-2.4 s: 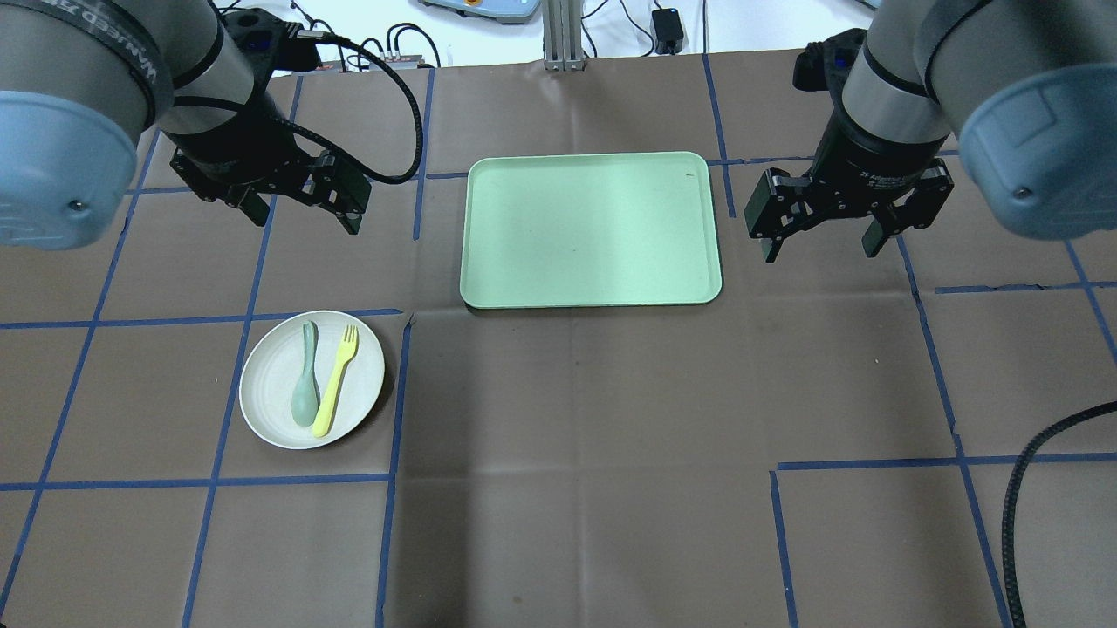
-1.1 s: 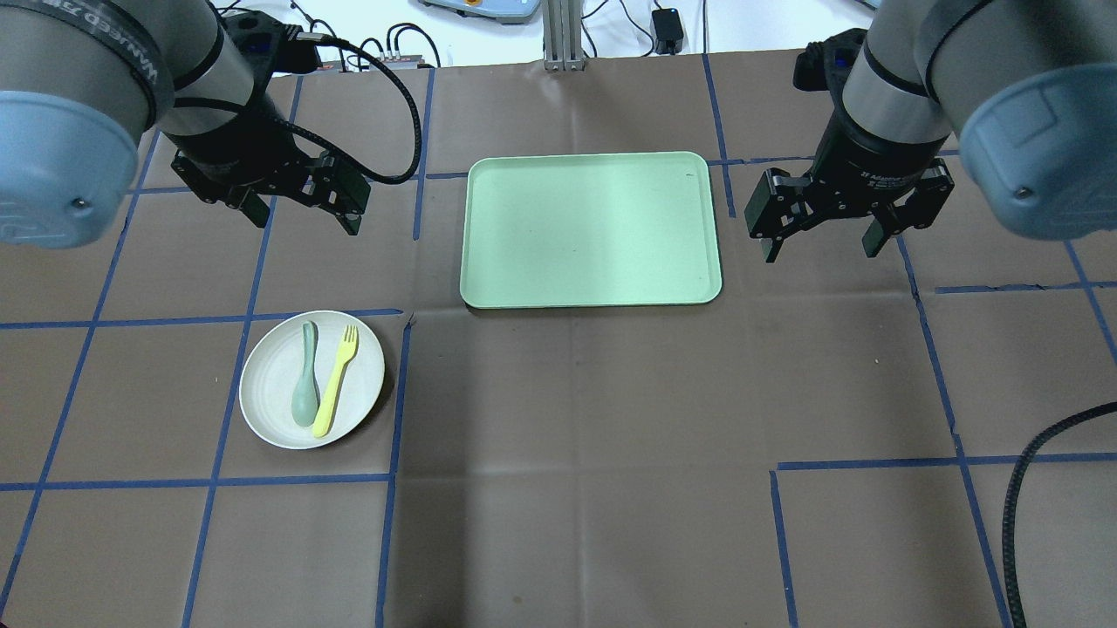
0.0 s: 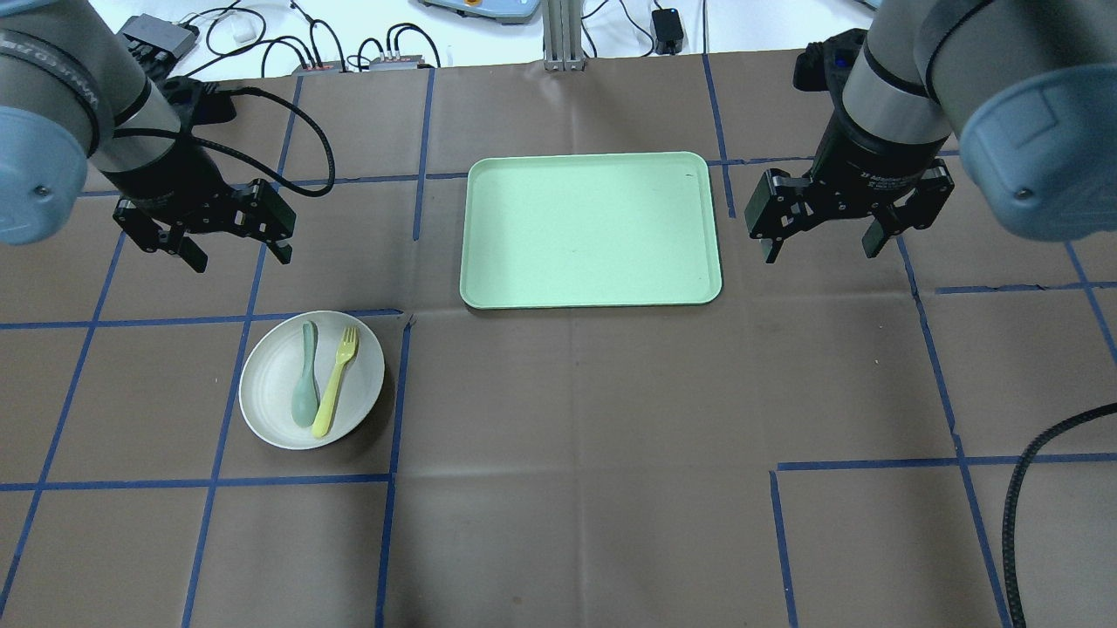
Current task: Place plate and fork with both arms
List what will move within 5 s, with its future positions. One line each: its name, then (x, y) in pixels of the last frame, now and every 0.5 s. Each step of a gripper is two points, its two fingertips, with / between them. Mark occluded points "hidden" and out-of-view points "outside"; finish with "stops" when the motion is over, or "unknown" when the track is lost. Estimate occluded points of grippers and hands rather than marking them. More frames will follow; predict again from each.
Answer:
white round plate: (312, 379) (312, 379) (312, 379) (312, 379) (312, 379) (313, 379) (314, 379) (316, 379) (313, 374) (323, 364) (380, 306)
yellow plastic fork: (335, 380) (335, 380) (335, 380) (335, 380) (335, 380) (336, 380) (338, 379) (340, 379) (338, 374) (347, 364) (404, 305)
pale green spoon: (305, 375) (305, 375) (305, 375) (305, 375) (305, 375) (306, 375) (308, 375) (311, 375) (308, 371) (316, 363) (373, 305)
robot's left gripper: (199, 282)/(273, 272) (202, 323)/(269, 314) (233, 346)/(290, 340) (239, 340)/(290, 337) (231, 341)/(280, 340) (234, 357)/(280, 356) (248, 368)/(277, 366) (256, 372)/(268, 371) (256, 372)/(258, 371) (269, 351)/(271, 351) (315, 307)/(317, 307)

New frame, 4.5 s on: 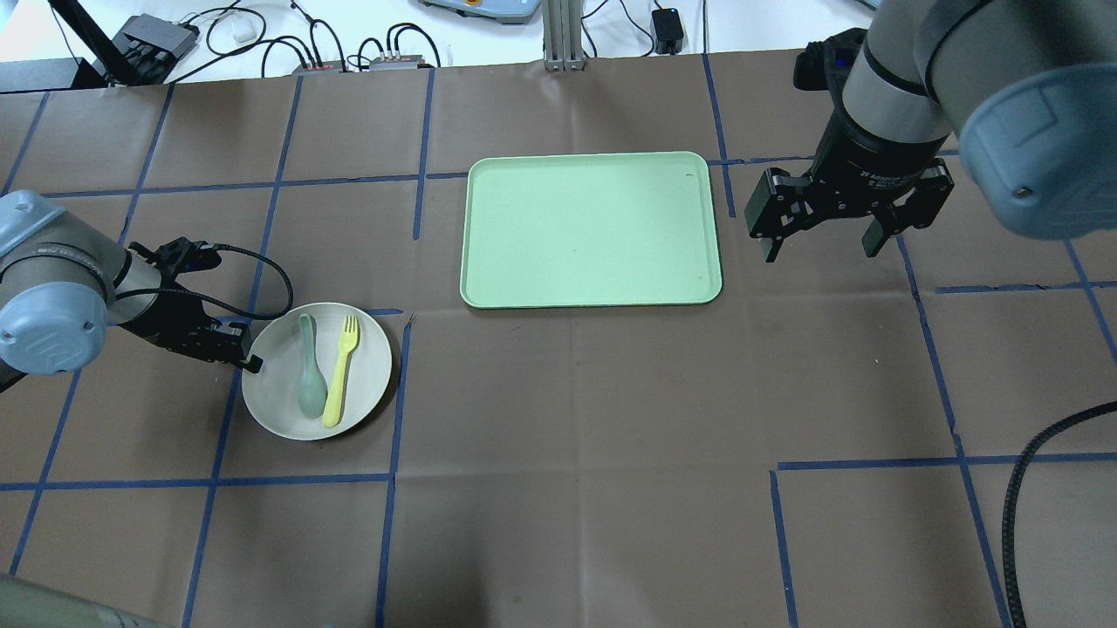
white round plate: (318, 370) (375, 312) (441, 254) (518, 210) (565, 199) (575, 205) stops
yellow plastic fork: (342, 370) (399, 310) (463, 252) (538, 208) (583, 199) (591, 205) stops
pale green spoon: (311, 368) (368, 310) (433, 254) (509, 212) (555, 201) (564, 207) stops
robot's left gripper: (266, 354)/(268, 354) (309, 313)/(311, 313) (374, 255)/(376, 254) (452, 211)/(455, 211) (506, 201)/(508, 201) (513, 206)/(515, 205) (509, 210)/(521, 207) (473, 202)/(518, 192) (365, 217)/(436, 212) (245, 288)/(331, 286) (217, 285)/(305, 285)

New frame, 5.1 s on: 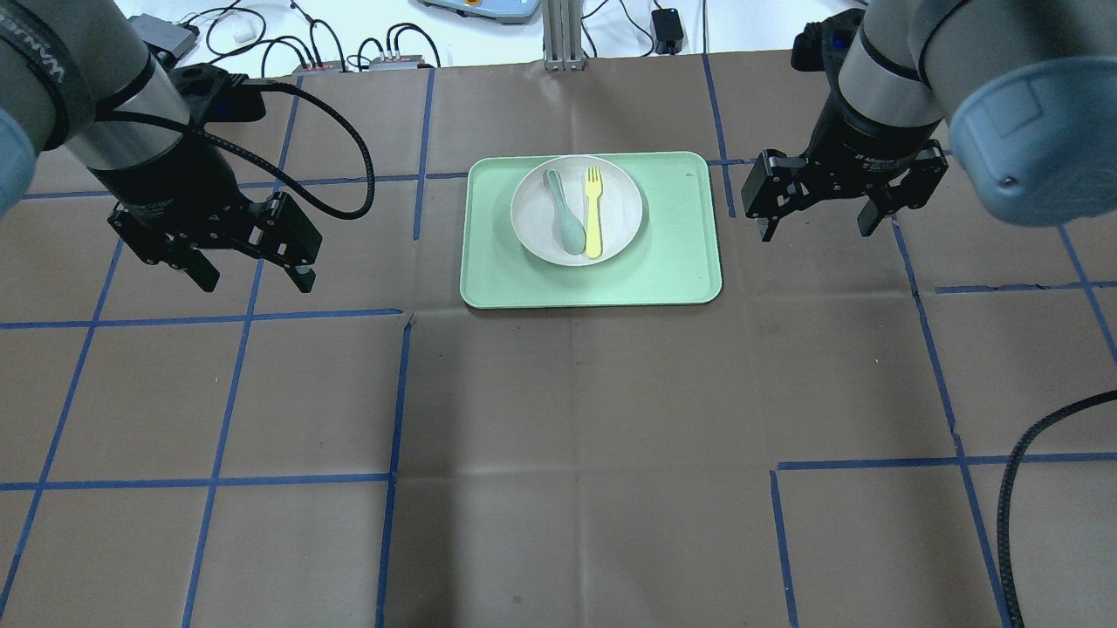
robot's left gripper: (221, 286)/(309, 286) (288, 300)/(374, 311) (291, 303)/(376, 315) (271, 301)/(357, 312) (272, 301)/(357, 313) (273, 299)/(358, 311) (275, 292)/(361, 301) (275, 260)/(361, 269) (269, 265)/(354, 272) (269, 279)/(354, 285) (269, 279)/(354, 286)
robot's right gripper: (768, 231)/(858, 227) (743, 198)/(830, 193) (666, 157)/(745, 153) (594, 145)/(665, 141) (577, 165)/(643, 162) (578, 182)/(632, 180) (589, 194)/(618, 193) (590, 203)/(615, 202) (589, 211)/(613, 210) (587, 218)/(610, 217) (591, 219)/(604, 218)

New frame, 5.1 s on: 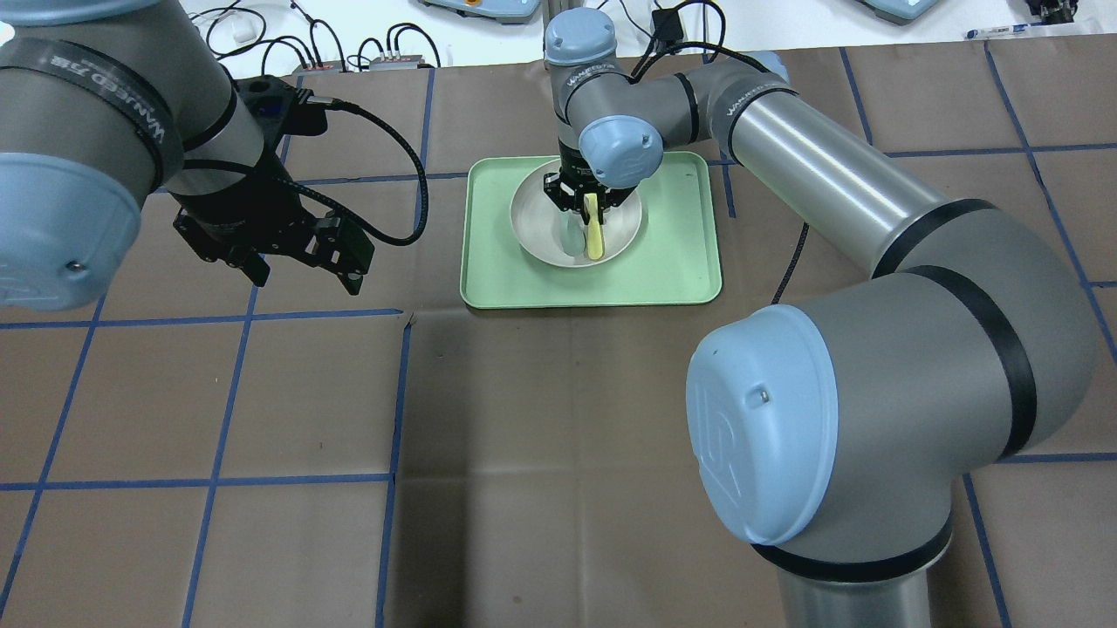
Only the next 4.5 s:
yellow plastic fork: (593, 213) (592, 203) (593, 190) (619, 178) (642, 193) (666, 207) (675, 213) stops
robot's left gripper: (269, 280)/(354, 286) (267, 279)/(352, 285) (258, 275)/(343, 280) (252, 262)/(339, 268) (249, 246)/(338, 253) (258, 248)/(346, 256) (264, 238)/(354, 249) (259, 235)/(351, 243) (258, 240)/(351, 243) (253, 248)/(345, 248)
robot's right gripper: (592, 218)/(604, 217) (592, 207)/(602, 207) (591, 191)/(601, 190) (619, 182)/(629, 182) (665, 197)/(675, 197) (674, 211)/(684, 211) (669, 194)/(713, 192) (692, 168)/(760, 164) (738, 168)/(820, 163) (779, 220)/(870, 217)

